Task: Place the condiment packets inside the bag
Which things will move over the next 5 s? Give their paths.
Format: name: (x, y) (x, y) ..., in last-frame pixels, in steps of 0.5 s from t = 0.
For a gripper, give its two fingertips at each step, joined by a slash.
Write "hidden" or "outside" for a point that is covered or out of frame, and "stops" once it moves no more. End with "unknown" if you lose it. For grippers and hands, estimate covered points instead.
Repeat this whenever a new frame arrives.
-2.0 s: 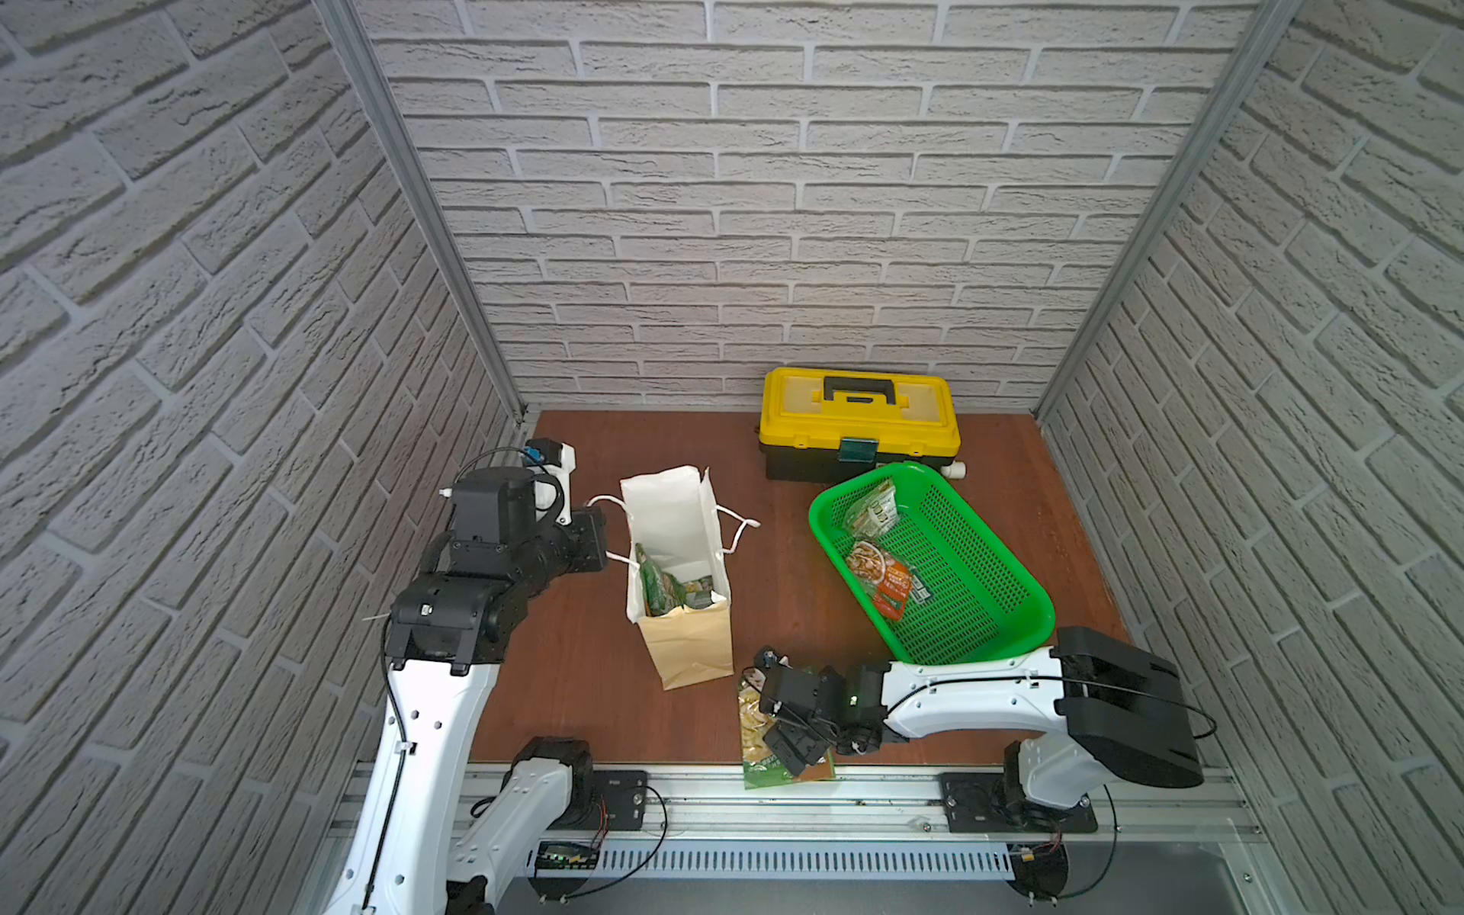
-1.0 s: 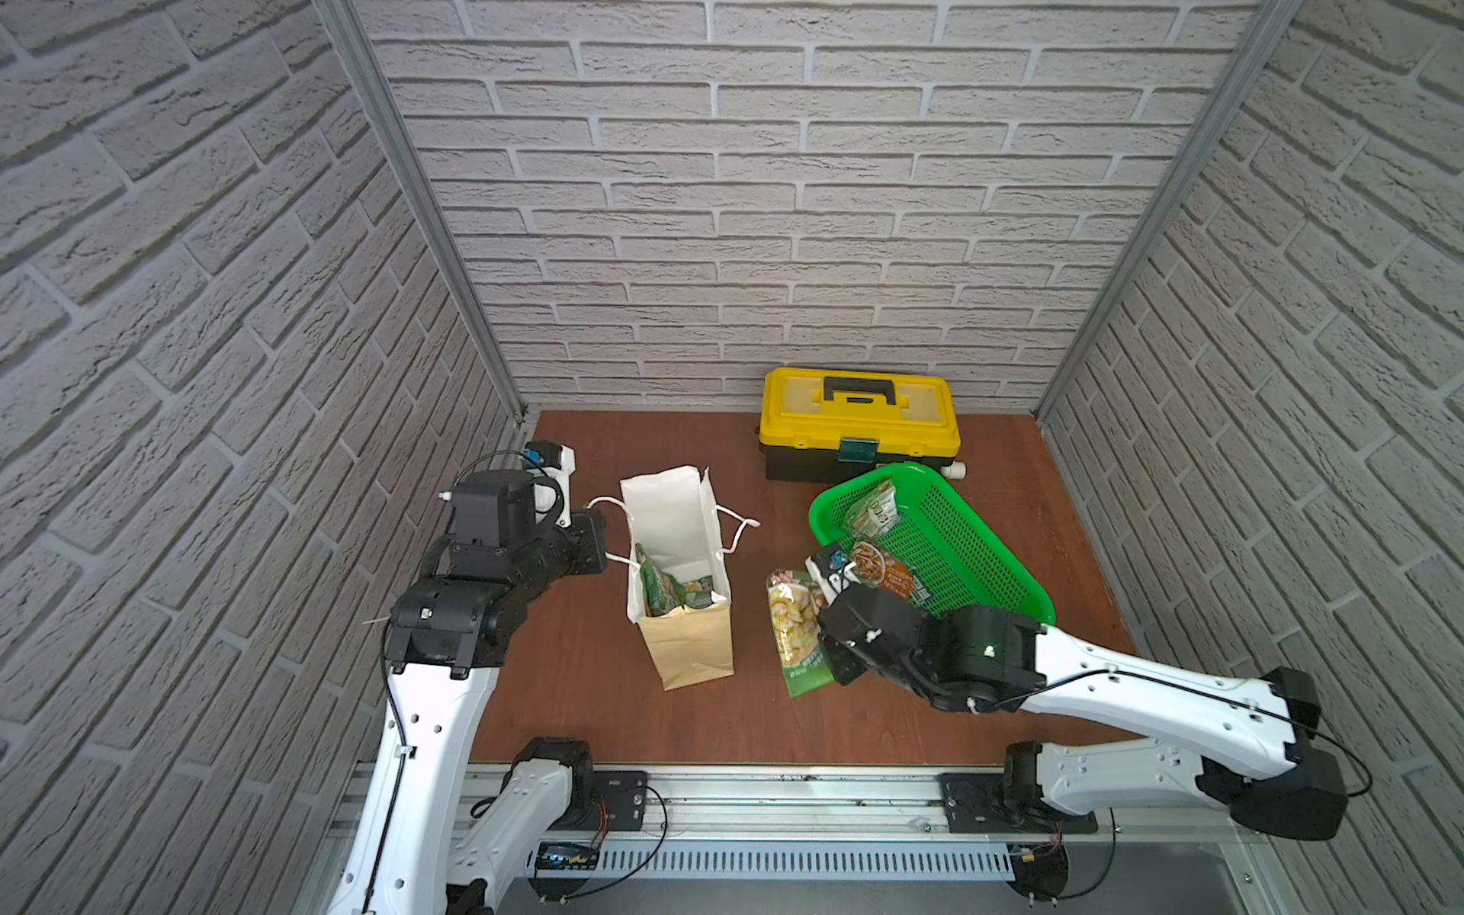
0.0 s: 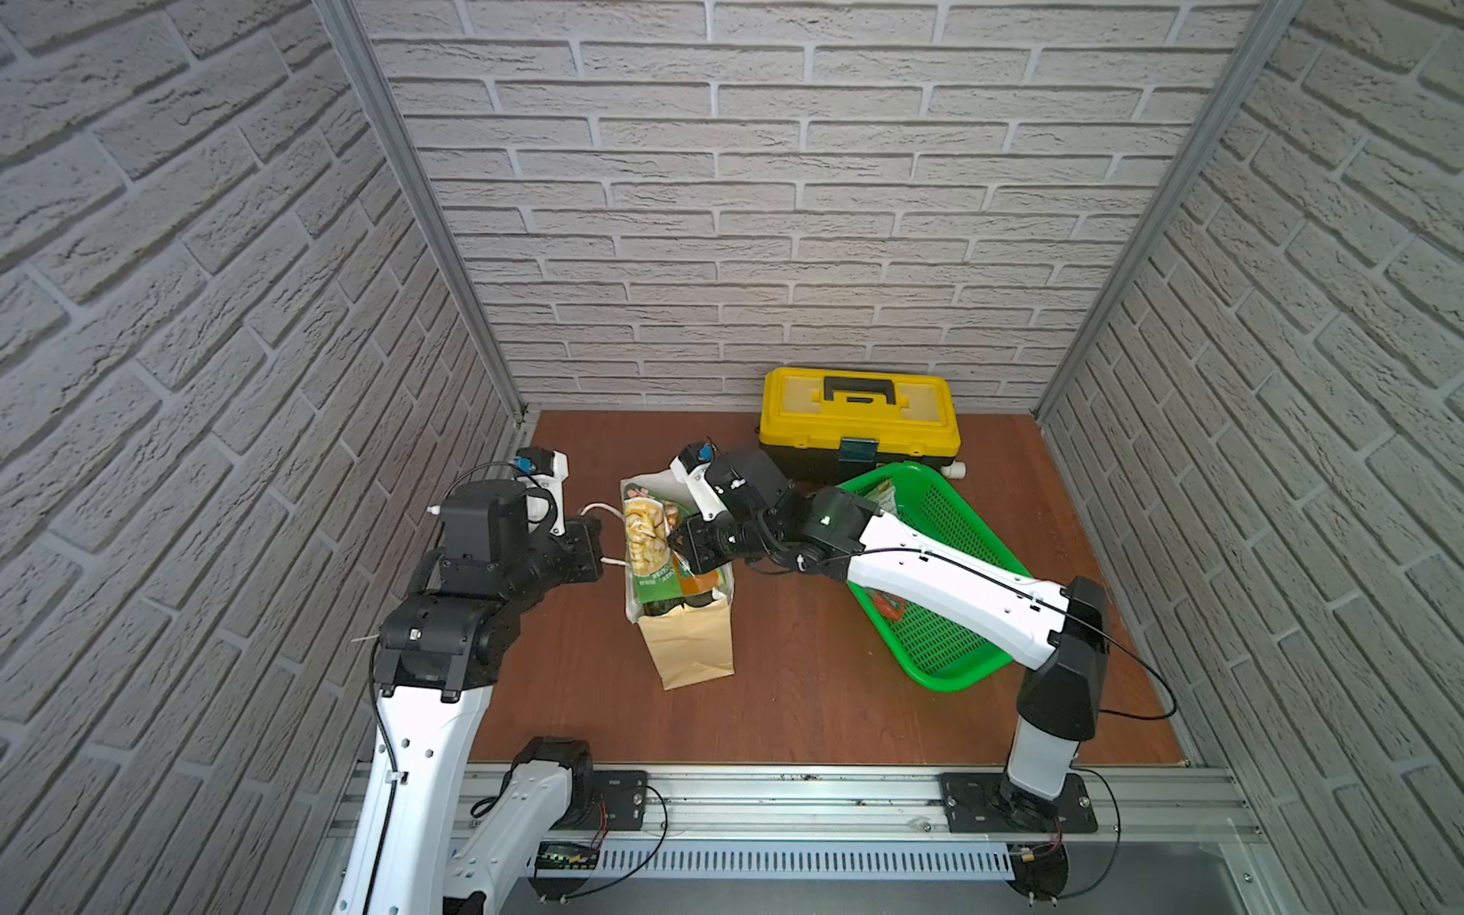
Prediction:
green and tan condiment packet: (872, 510) hidden hidden hidden hidden (856, 450) (759, 439) (702, 508) (677, 558) (687, 584) (698, 588)
right gripper: (679, 549)/(673, 538) (689, 570)/(663, 533) (816, 533)/(791, 500) (849, 525)/(833, 507) (858, 510)/(847, 501) (857, 465)/(852, 452) (753, 468)/(746, 454) (688, 544)/(682, 532) (678, 564)/(671, 553) (694, 595)/(676, 569) (784, 587)/(758, 553)

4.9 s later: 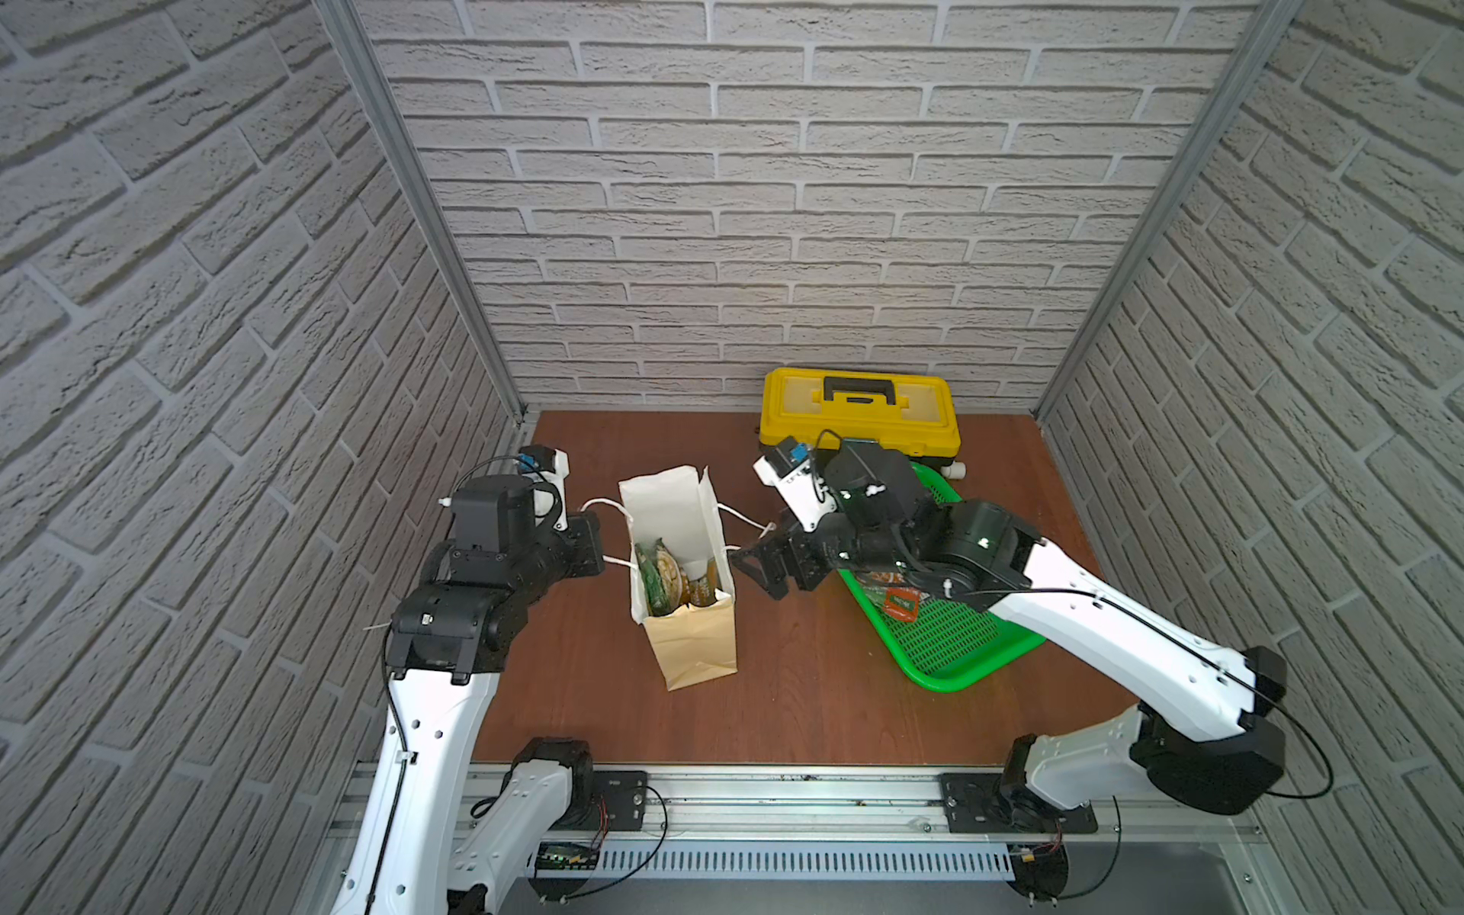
orange condiment packet: (890, 581) (890, 581) (890, 581) (891, 581) (900, 577) (901, 575) (898, 573) (898, 557) (900, 536) (899, 515) (891, 480)
right gripper: (760, 590)/(730, 556) (852, 580)/(836, 546) (880, 583)/(869, 551) (869, 589)/(856, 559) (885, 576)/(876, 550) (879, 596)/(865, 566) (877, 609)/(864, 582) (889, 580)/(876, 563) (892, 568)/(883, 555) (895, 558)/(888, 543) (896, 524)/(892, 509)

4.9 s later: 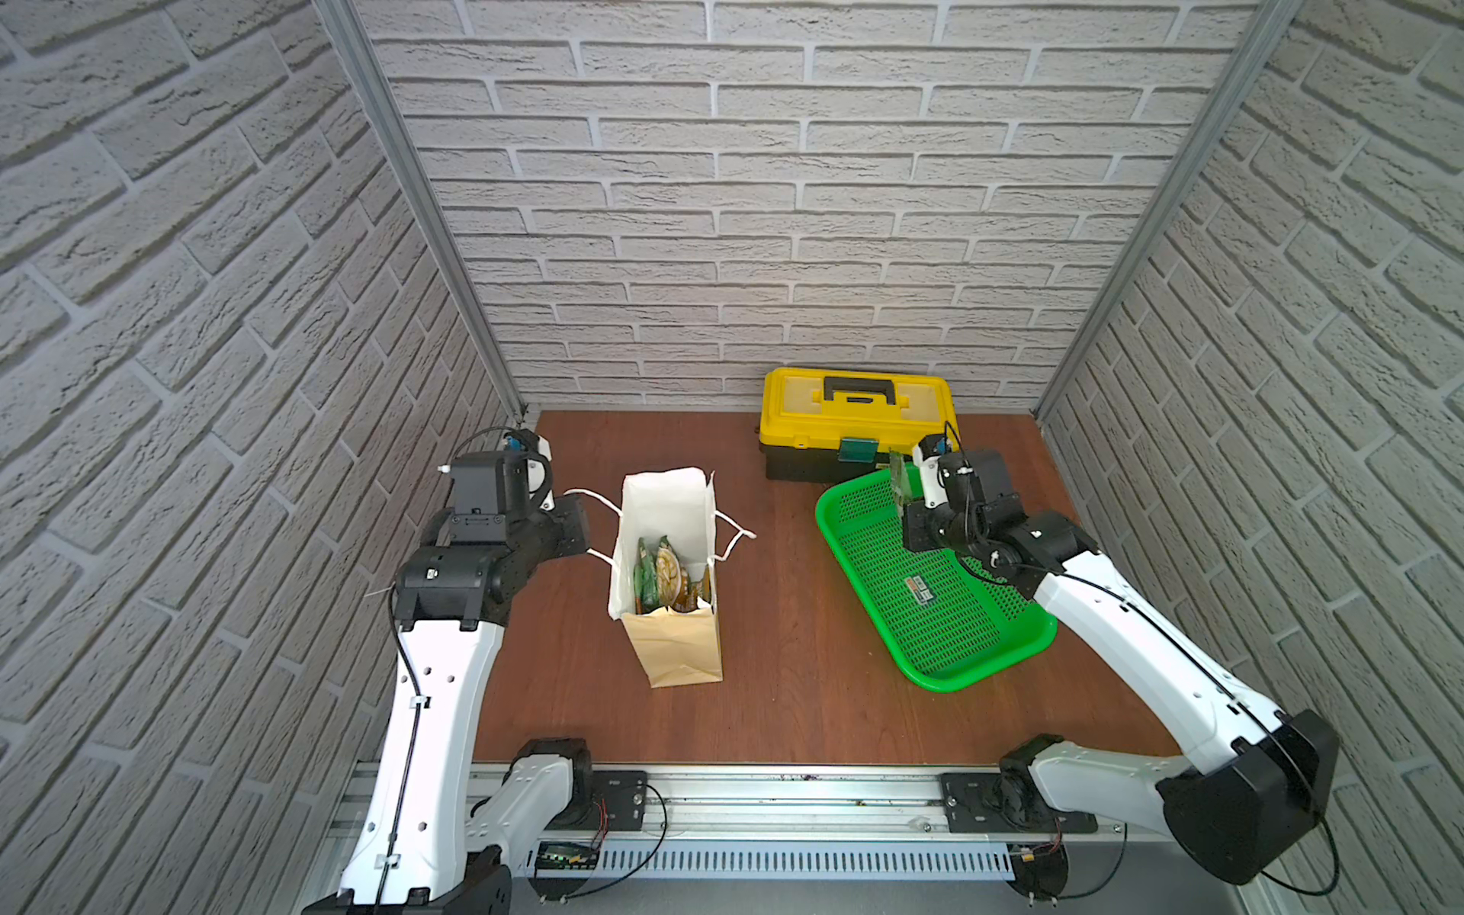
orange condiment packet: (904, 492) (856, 449) (775, 447) (700, 480) (669, 531) (659, 574) stops
green plastic basket: (936, 574) (936, 574) (936, 574) (936, 574) (936, 574) (936, 574) (936, 574) (936, 574) (931, 576) (878, 583) (862, 583)
left gripper: (586, 544)/(576, 501) (587, 544)/(578, 501) (589, 546)/(579, 502) (591, 548)/(580, 504) (592, 549)/(581, 506) (592, 549)/(583, 506) (588, 549)/(577, 504) (579, 587)/(555, 541) (586, 613)/(556, 573) (606, 604)/(574, 572) (620, 599)/(602, 565)
right gripper: (908, 538)/(904, 522) (864, 488)/(859, 475) (783, 480)/(778, 469) (706, 507)/(702, 496) (678, 552)/(667, 535) (690, 583)/(668, 557) (797, 575)/(771, 541) (871, 600)/(847, 568) (862, 624)/(840, 601) (789, 613)/(766, 597) (823, 570)/(801, 538)

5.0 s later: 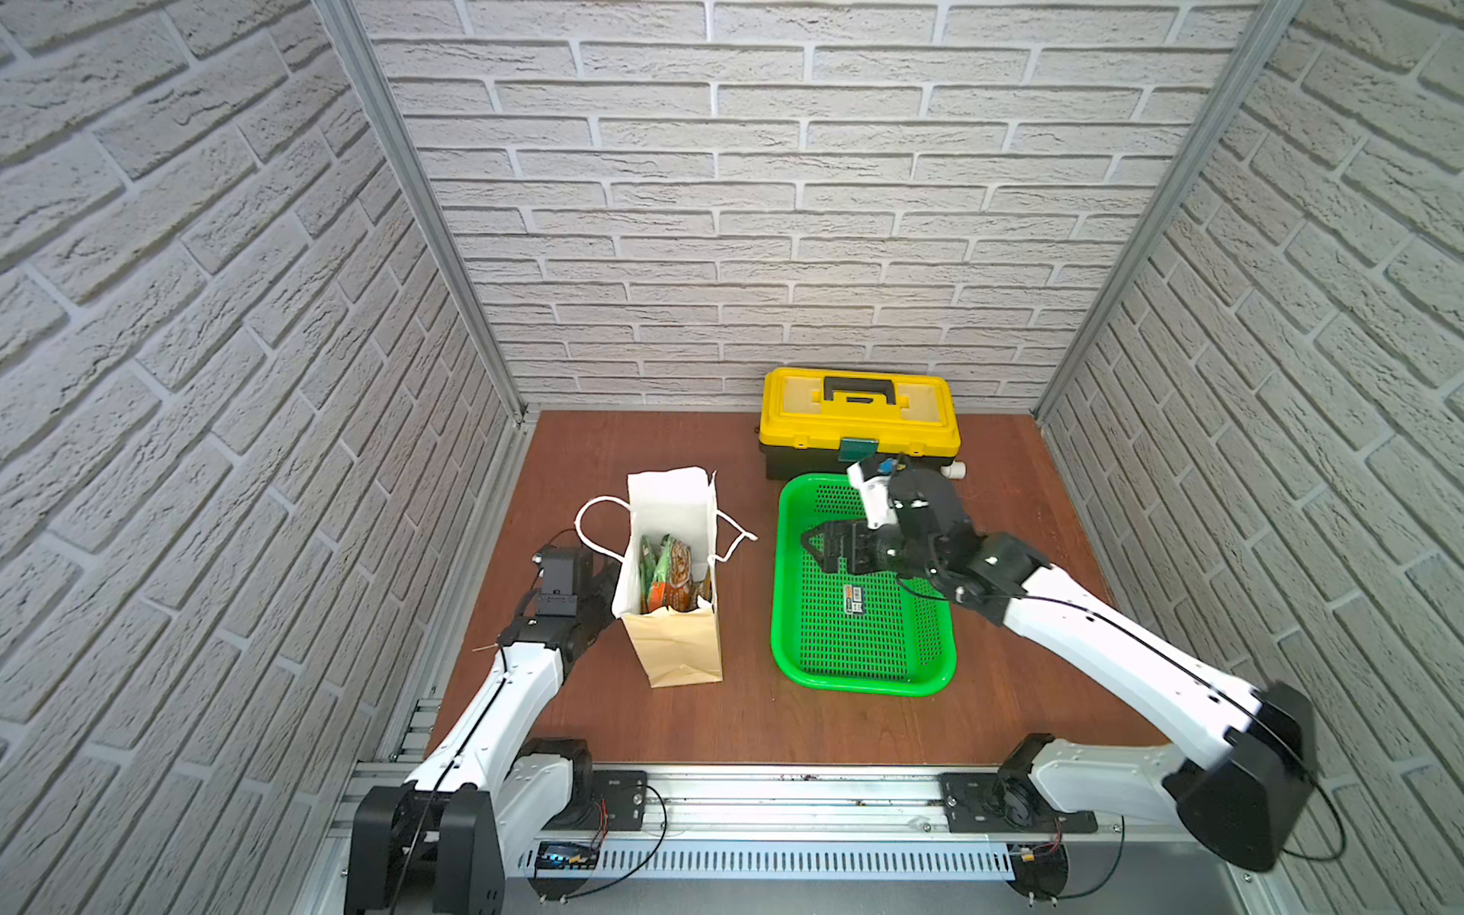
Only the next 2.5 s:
left gripper: (620, 599)/(602, 565) (610, 590)/(594, 556) (600, 580)/(586, 547) (602, 581)/(590, 547) (613, 556)/(599, 528) (611, 551)/(597, 524)
right gripper: (823, 570)/(801, 538) (874, 576)/(854, 545) (924, 582)/(908, 553) (949, 576)/(936, 551) (936, 579)/(931, 535) (931, 567)/(929, 522)

